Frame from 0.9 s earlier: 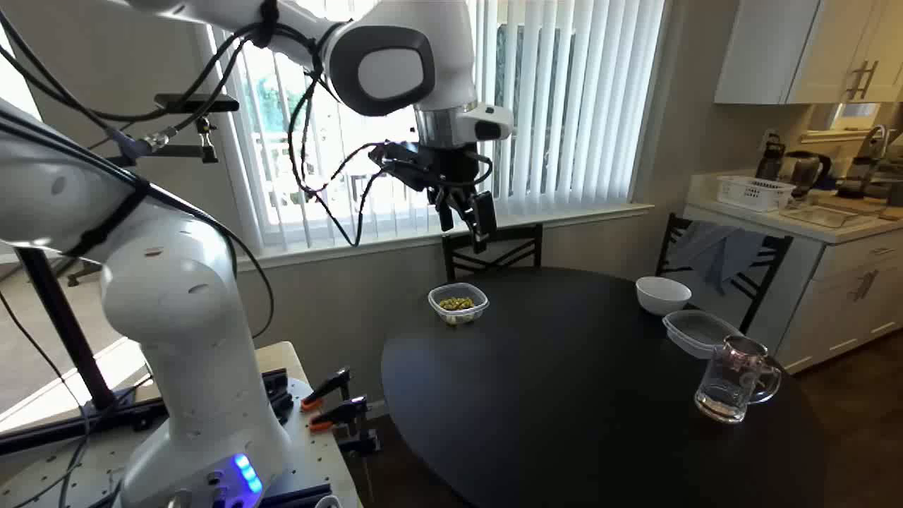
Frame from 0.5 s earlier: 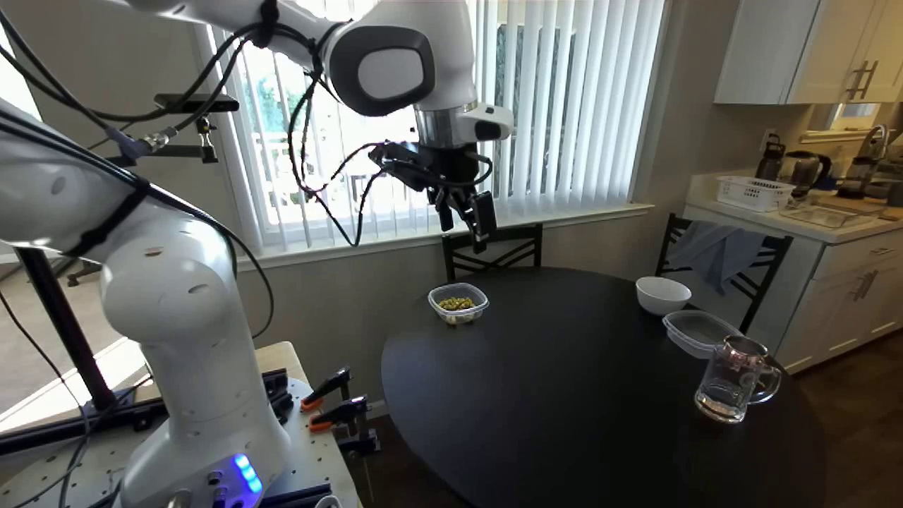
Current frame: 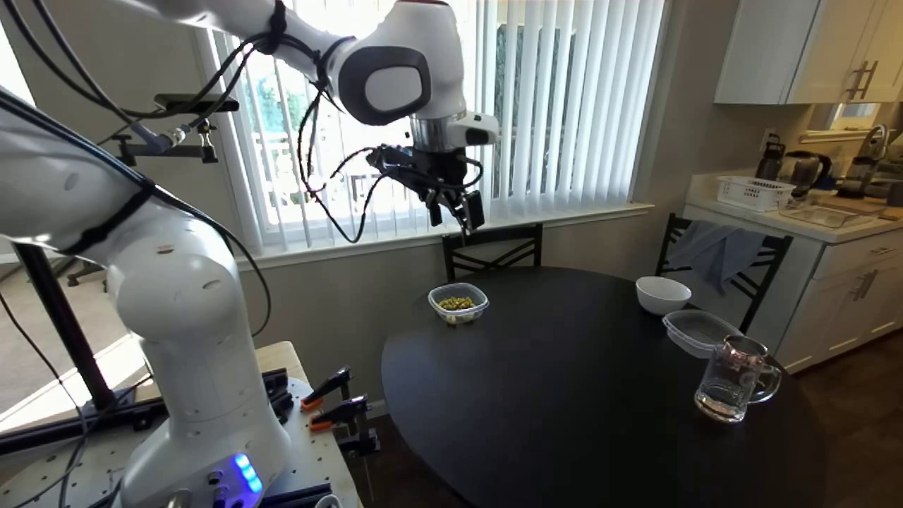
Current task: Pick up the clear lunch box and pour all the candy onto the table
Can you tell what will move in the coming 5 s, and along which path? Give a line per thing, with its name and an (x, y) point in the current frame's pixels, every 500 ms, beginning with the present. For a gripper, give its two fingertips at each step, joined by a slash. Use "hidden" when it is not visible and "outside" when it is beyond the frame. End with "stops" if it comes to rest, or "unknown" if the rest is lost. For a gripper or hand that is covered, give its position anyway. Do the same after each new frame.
gripper: (467, 244)/(439, 226) (463, 244)/(436, 229) (478, 265)/(455, 249) (483, 267)/(460, 251) (480, 265)/(457, 249) (470, 271)/(450, 257) (470, 275)/(452, 260) (470, 275)/(452, 260) (470, 275)/(452, 260) (472, 274)/(454, 260) (489, 301)/(471, 287)

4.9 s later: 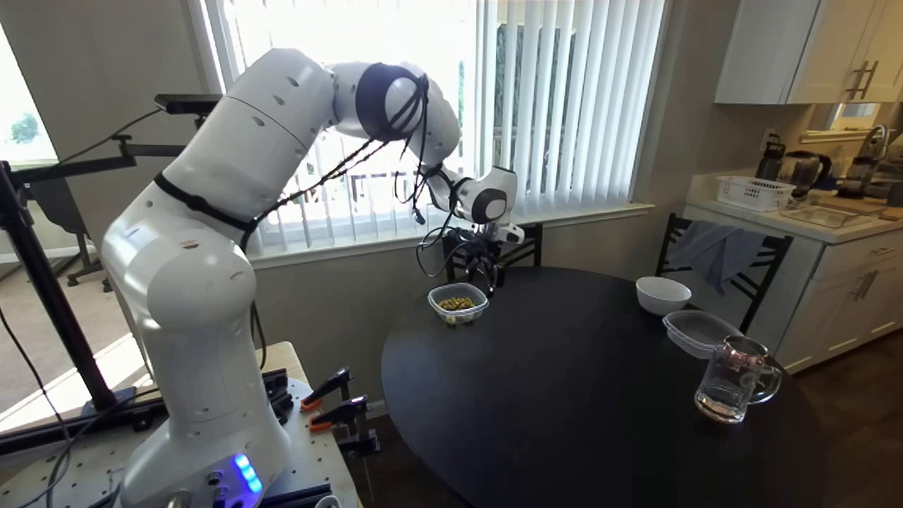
clear lunch box: (459, 303) (459, 303) (459, 303) (459, 303) (459, 303) (459, 303) (459, 303) (460, 305) (467, 303) (494, 300) (521, 297)
gold-wrapped candies: (457, 308) (457, 308) (457, 308) (457, 308) (457, 308) (457, 308) (457, 308) (459, 310) (467, 308) (494, 307) (521, 306)
gripper: (488, 296)/(471, 282) (479, 309)/(460, 296) (491, 316)/(473, 304) (496, 318)/(478, 306) (487, 315)/(469, 303) (484, 317)/(467, 305) (482, 321)/(471, 313) (480, 316)/(477, 314) (486, 310)/(484, 309) (506, 287)/(504, 287) (532, 275)/(529, 276)

